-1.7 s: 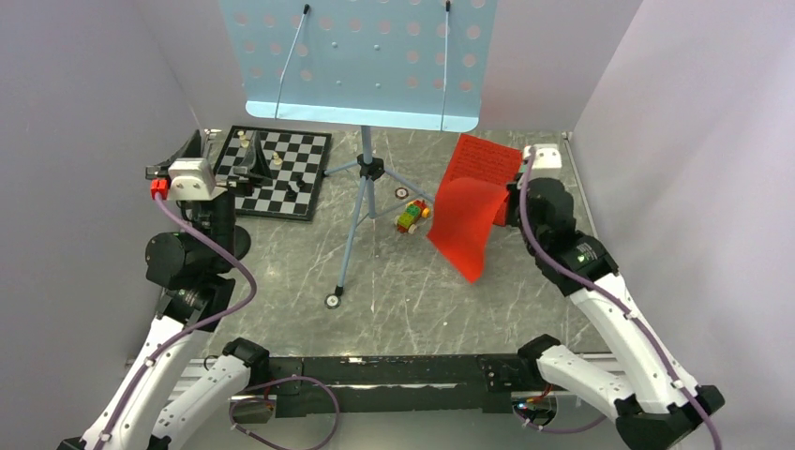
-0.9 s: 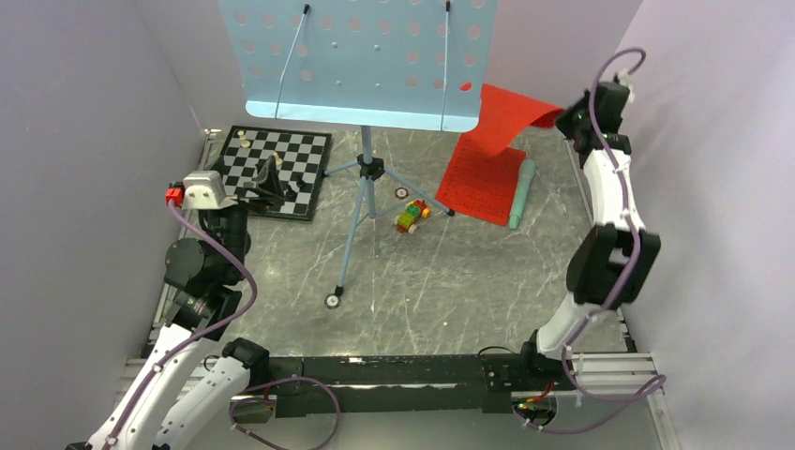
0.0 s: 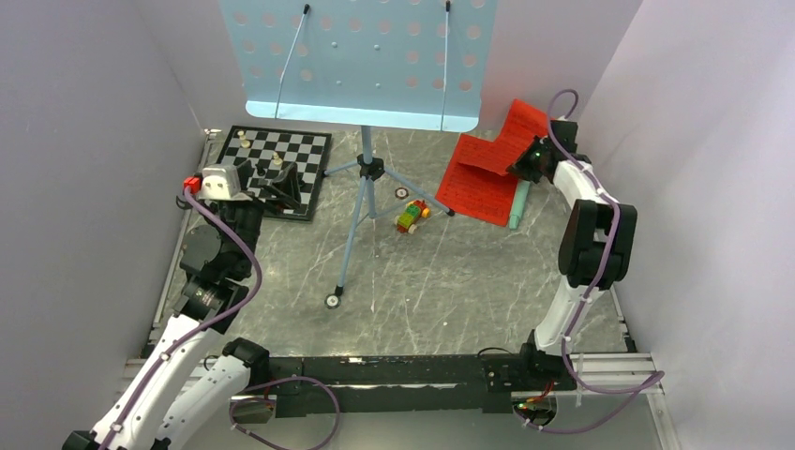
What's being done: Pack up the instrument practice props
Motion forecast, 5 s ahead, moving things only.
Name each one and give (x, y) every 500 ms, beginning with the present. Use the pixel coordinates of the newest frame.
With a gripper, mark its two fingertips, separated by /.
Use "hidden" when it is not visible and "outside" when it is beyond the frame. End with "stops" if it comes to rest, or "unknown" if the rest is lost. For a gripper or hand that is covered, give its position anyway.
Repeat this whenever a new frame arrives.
red sheet music page: (512, 140) (485, 157) (470, 170) stops
robot's left gripper: (251, 161)/(294, 162) (256, 164)/(298, 166) (259, 164)/(300, 167) (259, 164)/(300, 168) (260, 165)/(301, 168) (264, 171)/(304, 174) (298, 178)/(334, 187) (335, 141)/(365, 160) (349, 123)/(375, 141) (352, 106)/(374, 121) (367, 115)/(377, 123)
robot's right gripper: (508, 170)/(508, 170) (487, 187)/(487, 187) (481, 181)/(481, 181) (492, 206)/(492, 206) (485, 201)/(504, 212) (495, 150)/(521, 163) (447, 200)/(475, 202) (444, 221)/(469, 221) (445, 225)/(471, 224) stops

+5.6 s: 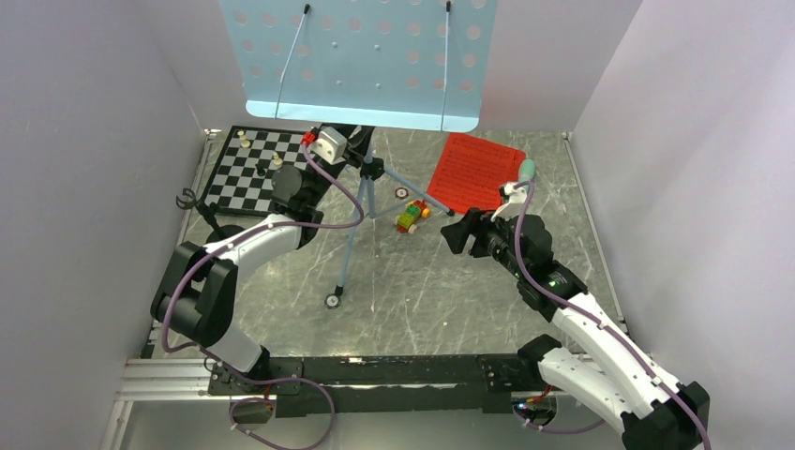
light blue music stand: (363, 94) (364, 94) (376, 104) (384, 111) (372, 104) (371, 104) (372, 105) (375, 105) (370, 102) (371, 105) (381, 114)
robot's left gripper: (369, 112)/(377, 118) (369, 112)/(377, 118) (379, 118)/(386, 123) (384, 122)/(391, 128) (372, 120)/(379, 124) (360, 118)/(381, 131) (363, 121)/(381, 133) (376, 128)/(380, 130) (375, 128)/(379, 131) (375, 134)/(380, 137) (388, 145)/(393, 147)
robot's right gripper: (443, 228)/(468, 227) (443, 228)/(469, 227) (446, 230)/(471, 228) (446, 230)/(472, 228) (448, 229)/(474, 227) (448, 229)/(475, 228) (448, 231)/(475, 230) (448, 229)/(474, 228) (449, 228)/(476, 227) (442, 228)/(469, 228) (424, 220)/(452, 225)

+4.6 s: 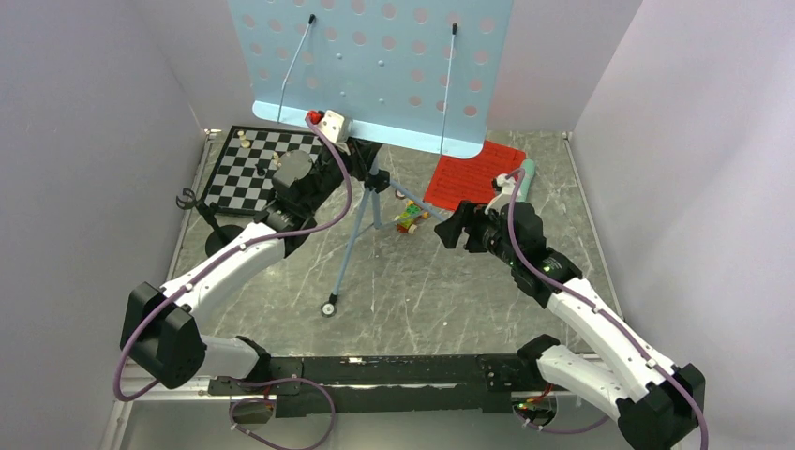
light blue music stand: (371, 107) (385, 117) (396, 125) (392, 123) stops
robot's left gripper: (377, 136)/(382, 138) (392, 147)/(396, 150) (398, 153)/(402, 156) (395, 152)/(399, 155) (392, 151)/(397, 153) stops
robot's right gripper: (437, 226)/(465, 227) (422, 219)/(447, 224) (402, 211)/(419, 218) (392, 203)/(402, 208) (389, 201)/(393, 203) (391, 200)/(392, 200) (389, 197)/(391, 196) (390, 198)/(391, 197) (400, 207)/(426, 183) (395, 249)/(428, 225) (422, 215)/(442, 221)

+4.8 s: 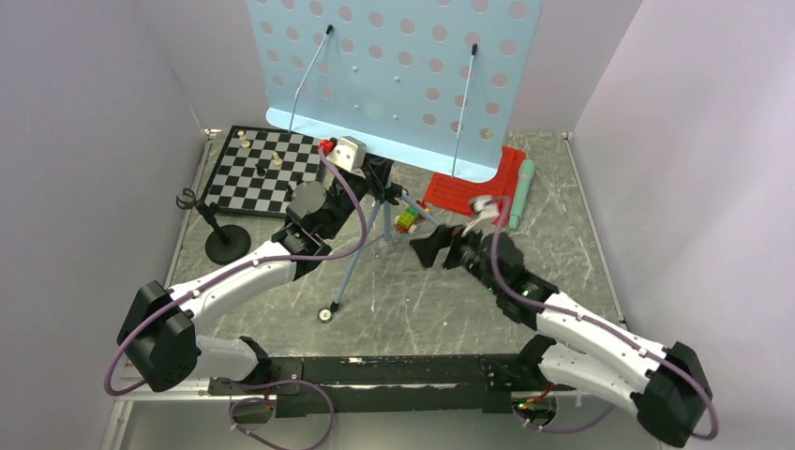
robot's right gripper: (412, 240)/(441, 234) (399, 203)/(405, 218) (393, 194)/(392, 207) (388, 195)/(387, 201) (383, 194)/(383, 194) (389, 197)/(390, 197) (390, 198)/(391, 197) (391, 203)/(391, 202) (393, 222)/(415, 197) (394, 262)/(423, 237) (408, 222)/(429, 225)

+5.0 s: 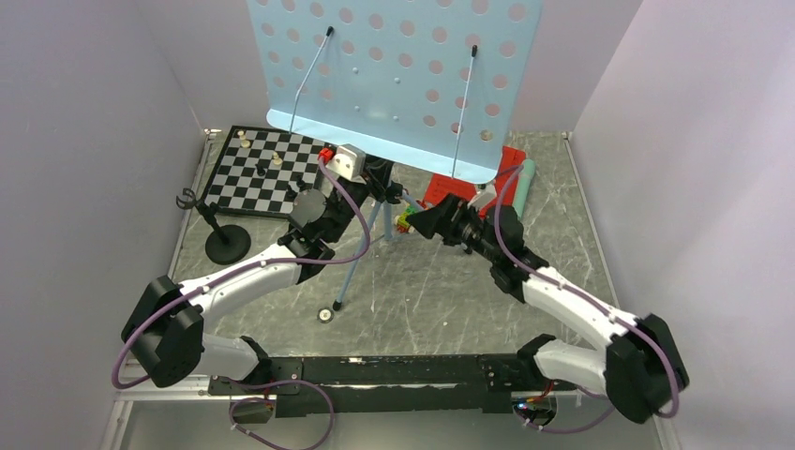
robot's left gripper: (390, 150)/(395, 152) (389, 150)/(394, 152) (389, 150)/(394, 152) (387, 150)/(392, 152) (394, 153)/(399, 156) (395, 155)/(400, 157) (392, 153)/(397, 156) (389, 154)/(394, 157) (383, 171)/(398, 178) (372, 180)/(393, 191) (351, 217)/(370, 228)
robot's right gripper: (407, 217)/(426, 222) (390, 195)/(396, 206) (387, 195)/(388, 199) (386, 197)/(387, 197) (395, 200)/(396, 199) (395, 212)/(406, 202) (412, 239)/(443, 220) (432, 219)/(458, 219) (432, 201)/(456, 201) (441, 184)/(464, 187) (415, 164)/(432, 152)

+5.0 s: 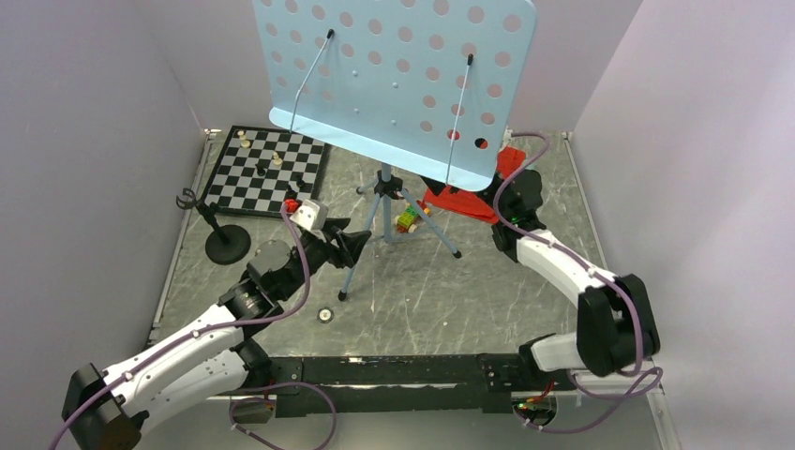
light blue music stand: (389, 128) (389, 128) (387, 128) (386, 128) (389, 128) (398, 139) (411, 150) (435, 171) (454, 189) (459, 184) (457, 157)
robot's left gripper: (350, 220)/(369, 231) (341, 229)/(361, 239) (342, 234)/(361, 243) (341, 235)/(360, 244) (340, 236)/(359, 244) (331, 228)/(358, 238) (346, 225)/(372, 239) (379, 218)/(402, 243) (409, 214)/(426, 242) (412, 206)/(430, 235) (399, 193)/(419, 223)
robot's right gripper: (413, 163)/(428, 149) (395, 153)/(402, 135) (375, 155)/(378, 137) (371, 151)/(373, 137) (373, 147)/(373, 142) (377, 161)/(377, 155) (389, 171)/(390, 165) (408, 186)/(409, 180) (419, 199)/(420, 192) (424, 195)/(425, 188) (427, 179)/(428, 174)

